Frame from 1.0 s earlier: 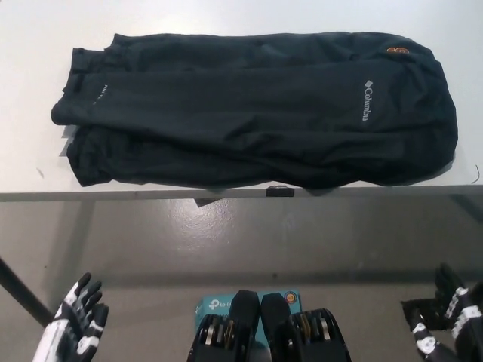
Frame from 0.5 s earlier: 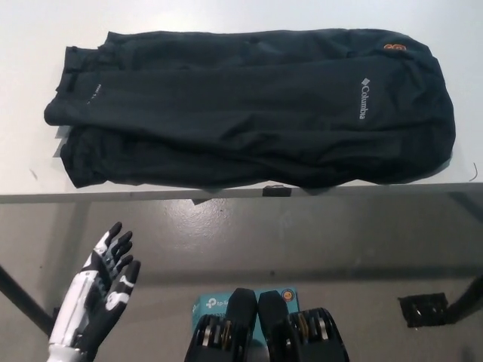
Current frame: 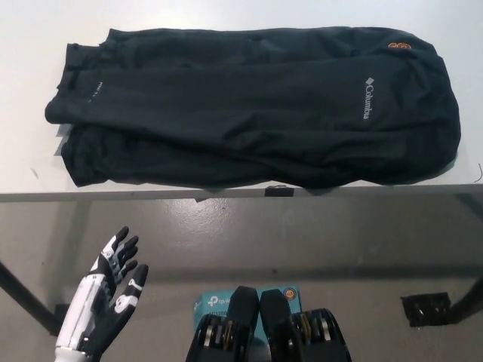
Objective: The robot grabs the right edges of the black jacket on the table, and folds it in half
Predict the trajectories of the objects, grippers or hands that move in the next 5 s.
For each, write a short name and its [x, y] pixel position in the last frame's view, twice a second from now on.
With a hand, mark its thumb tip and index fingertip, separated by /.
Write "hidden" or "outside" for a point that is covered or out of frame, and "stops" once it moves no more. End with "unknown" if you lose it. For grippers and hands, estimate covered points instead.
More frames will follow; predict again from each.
black jacket: [257, 107] [259, 107] [259, 106] [257, 106] [251, 106] [238, 107] [231, 107] [247, 106] [286, 102] [295, 94] [251, 88]
left robot hand: [144, 266]/[126, 228] [133, 282]/[115, 247] [128, 291]/[110, 256] [125, 289]/[108, 256] [123, 290]/[107, 257] [125, 296]/[105, 260] [126, 294]/[106, 257] [130, 291]/[109, 254] [132, 288]/[112, 250] [127, 282]/[110, 247] [128, 280]/[111, 244]
right robot hand: outside [435, 84]/[469, 54] [423, 100]/[453, 72] [417, 112]/[441, 90] [403, 106]/[426, 93] [386, 105]/[405, 97] [383, 97]/[392, 100] [401, 87]/[409, 93] [453, 62]/[460, 71] [475, 44]/[481, 55] outside

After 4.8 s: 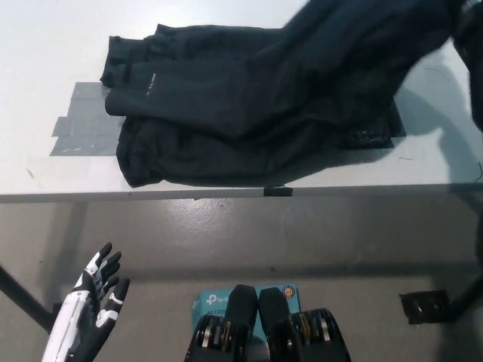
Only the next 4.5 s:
black jacket: [275, 86] [217, 90] [208, 92] [201, 95] [198, 98] [198, 100] [198, 100] [198, 101] [195, 102] [194, 103]
left robot hand: [126, 280]/[109, 244] [131, 281]/[112, 244] [146, 286]/[128, 246] [162, 285]/[143, 243] [169, 280]/[153, 235] [169, 280]/[157, 235] [172, 279]/[158, 237] [168, 273]/[152, 235] [153, 267]/[138, 232] [141, 268]/[126, 234]
right robot hand: outside outside outside [133, 115]/[143, 51] [107, 87]/[86, 35] [75, 19]/[9, 6] outside outside [411, 259]/[443, 156] [379, 318]/[409, 233]

